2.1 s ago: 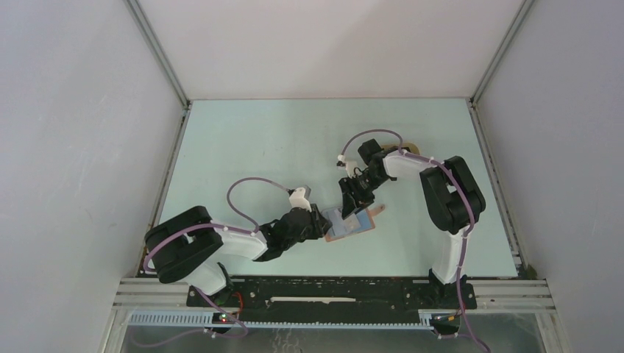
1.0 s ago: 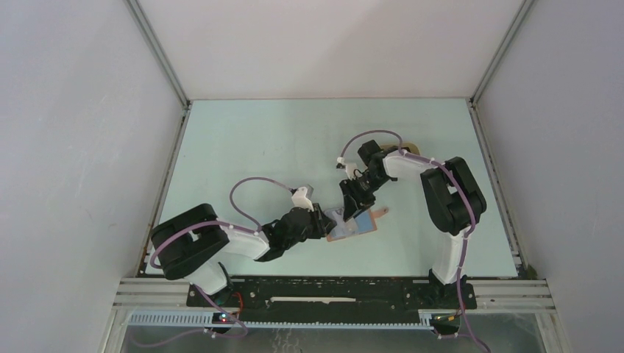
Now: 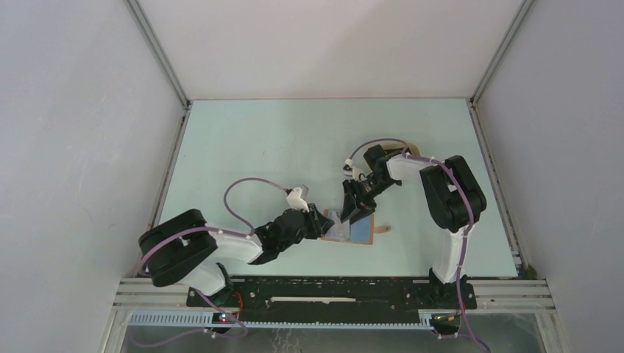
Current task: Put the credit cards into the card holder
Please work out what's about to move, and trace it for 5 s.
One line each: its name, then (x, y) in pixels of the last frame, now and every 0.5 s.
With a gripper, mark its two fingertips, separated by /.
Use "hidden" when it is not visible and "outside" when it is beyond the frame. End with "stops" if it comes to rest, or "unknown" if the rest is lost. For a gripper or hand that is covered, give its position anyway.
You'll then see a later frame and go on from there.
robot's left gripper: (328, 221)/(333, 221) (321, 225)/(324, 225) (321, 228)/(324, 228) (323, 227)/(326, 227) (318, 217)/(322, 218) (306, 209)/(326, 213) (314, 229)/(332, 229) (321, 229)/(337, 228) stops
robot's right gripper: (342, 220)/(350, 222) (353, 211)/(353, 211) (354, 223)/(354, 223) (351, 223)/(351, 223) (373, 189)/(373, 189) (377, 211)/(383, 202) (386, 224)/(396, 217) (383, 228)/(389, 225) (384, 224)/(384, 224) (386, 211)/(386, 211) (374, 208)/(374, 208)

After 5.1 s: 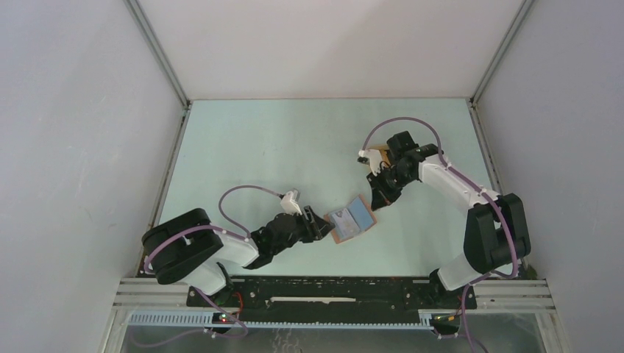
brown leather card holder: (351, 219) (350, 219) (348, 221) (347, 220) (345, 219) (344, 218) (344, 219) (342, 220) (340, 223) stops
robot's left gripper: (324, 225)/(333, 224) (325, 226)/(333, 225) (325, 227)/(333, 226) (311, 229)/(318, 228) (307, 227)/(314, 227) (312, 233)/(319, 233) (318, 231)/(325, 232) (317, 214)/(326, 216) (299, 202)/(308, 201) (318, 197)/(322, 196) (333, 203)/(333, 203)
robot's right gripper: (373, 208)/(373, 208) (371, 210)/(371, 210) (364, 214)/(364, 214) (330, 241)/(333, 235) (347, 213)/(349, 207) (361, 201)/(370, 195) (362, 201)/(365, 199) (354, 198)/(354, 198) (346, 213)/(346, 213) (339, 228)/(339, 228) (338, 233)/(338, 233)

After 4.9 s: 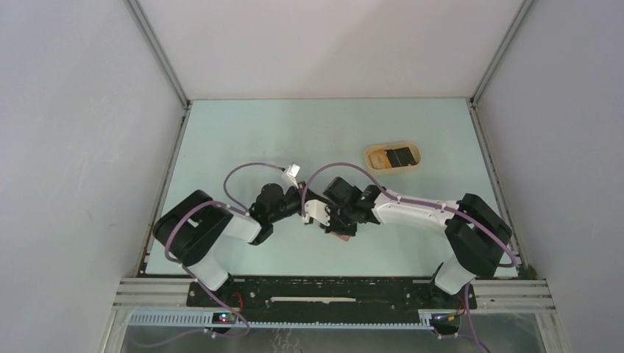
robot's left gripper: (332, 202)/(332, 202) (335, 212)/(335, 212) (331, 217)/(331, 217) (332, 217)/(332, 217) (332, 217)/(332, 217) (332, 216)/(332, 216) (330, 216)/(330, 216) (329, 215)/(329, 215) (322, 212)/(328, 211) (305, 234)/(318, 229) (317, 228)/(326, 218)
robot's right gripper: (339, 233)/(339, 233) (339, 233)/(339, 233) (343, 240)/(342, 228) (350, 213)/(357, 202) (346, 216)/(355, 212) (343, 220)/(351, 217) (343, 223)/(349, 221) stops

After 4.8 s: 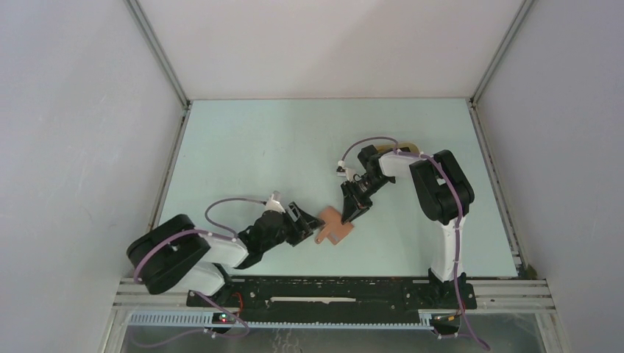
brown leather card holder: (335, 225) (336, 225) (336, 224) (337, 222) (342, 221) (346, 221) (347, 216) (347, 209) stops
robot's left gripper: (312, 231)/(323, 222) (319, 227)/(327, 217) (323, 223)/(328, 217) (325, 223)/(328, 219) (330, 220)/(331, 219) (336, 221)/(336, 220) (335, 221)/(337, 219) (322, 220)/(329, 216) (315, 206)/(326, 212) (328, 201)/(337, 212) (330, 203)/(339, 210)
robot's right gripper: (344, 221)/(346, 221) (343, 222)/(345, 222) (345, 222)/(347, 222) (345, 218)/(347, 219) (344, 217)/(350, 219) (344, 217)/(350, 219) (347, 217)/(347, 217) (348, 214)/(348, 214) (351, 197)/(351, 197) (349, 199)/(349, 199) (347, 202)/(347, 202)

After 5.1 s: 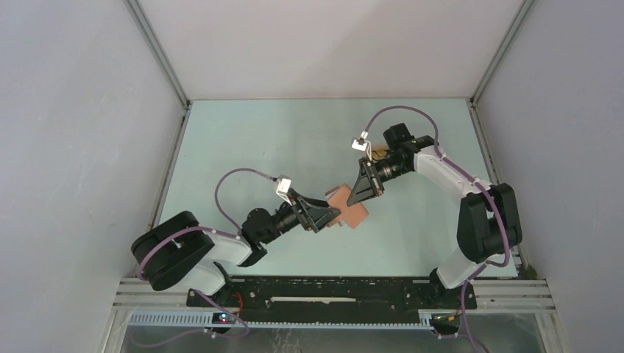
brown leather card holder: (347, 206) (347, 204) (345, 207) (347, 210) (341, 206) (344, 200) (346, 197) (340, 201) (345, 213) (354, 220) (354, 219)
robot's left gripper: (330, 203)/(339, 210) (328, 204)/(337, 212) (333, 204)/(338, 209) (337, 204)/(338, 204) (330, 198)/(330, 196) (337, 195)/(337, 192) (339, 194)/(338, 191) (339, 200)/(336, 187) (305, 198)/(310, 200) (309, 205)/(321, 220) (326, 222)/(337, 236)
robot's right gripper: (347, 202)/(347, 202) (349, 200)/(349, 200) (346, 204)/(346, 204) (350, 207)/(351, 198) (360, 240)/(356, 209) (355, 224)/(354, 195) (350, 212)/(351, 191) (350, 203)/(350, 201) (355, 218)/(355, 214) (362, 217)/(362, 216) (363, 216)/(362, 215)

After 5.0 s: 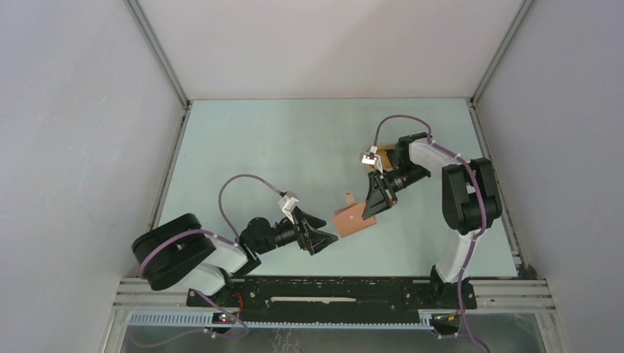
brown leather card holder: (354, 219) (354, 220) (354, 222) (349, 237) (353, 233) stops
robot's left gripper: (327, 222)/(337, 236) (342, 220)/(347, 228) (346, 226)/(346, 227) (340, 240)/(342, 240) (345, 236)/(347, 236) stops
robot's right gripper: (363, 216)/(362, 215) (361, 218)/(360, 217) (363, 221)/(361, 216) (371, 212)/(372, 184) (355, 207)/(352, 190) (355, 207)/(353, 199) (354, 208)/(352, 201) (353, 205)/(351, 199) (351, 208)/(350, 202) (351, 207)/(351, 205) (351, 208)/(351, 208)

